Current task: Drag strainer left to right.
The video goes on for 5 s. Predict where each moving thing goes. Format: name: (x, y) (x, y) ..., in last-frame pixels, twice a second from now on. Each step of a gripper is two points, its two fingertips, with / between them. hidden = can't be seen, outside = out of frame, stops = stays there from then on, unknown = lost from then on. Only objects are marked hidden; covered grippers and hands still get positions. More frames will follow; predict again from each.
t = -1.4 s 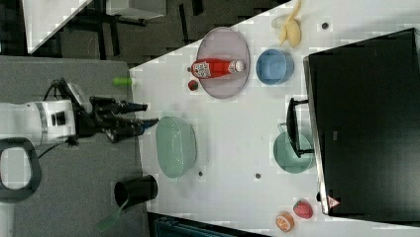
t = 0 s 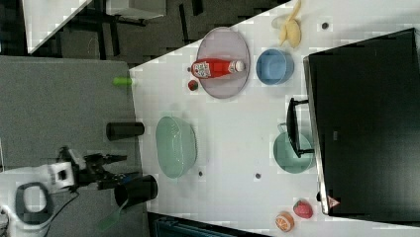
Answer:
green oval strainer: (176, 147) (176, 147) (176, 147) (178, 147) (183, 147) (196, 146) (211, 142) (224, 140) (236, 140) (246, 141) (249, 142)
black robot gripper: (127, 157)/(139, 173) (148, 144)/(157, 165) (172, 136)/(177, 159) (178, 136)/(182, 161) (187, 135)/(191, 161) (202, 131)/(204, 159) (218, 126)/(220, 156) (235, 124)/(237, 155) (250, 123)/(252, 155) (265, 123)/(266, 156) (262, 126)/(268, 154)

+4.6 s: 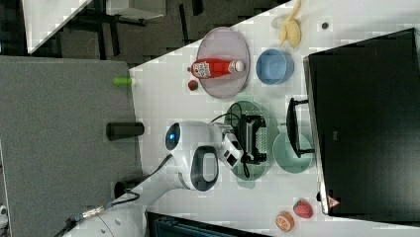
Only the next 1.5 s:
black robot gripper: (266, 123)/(267, 157) (260, 127)/(266, 154) (206, 135)/(213, 167) (153, 144)/(160, 179)

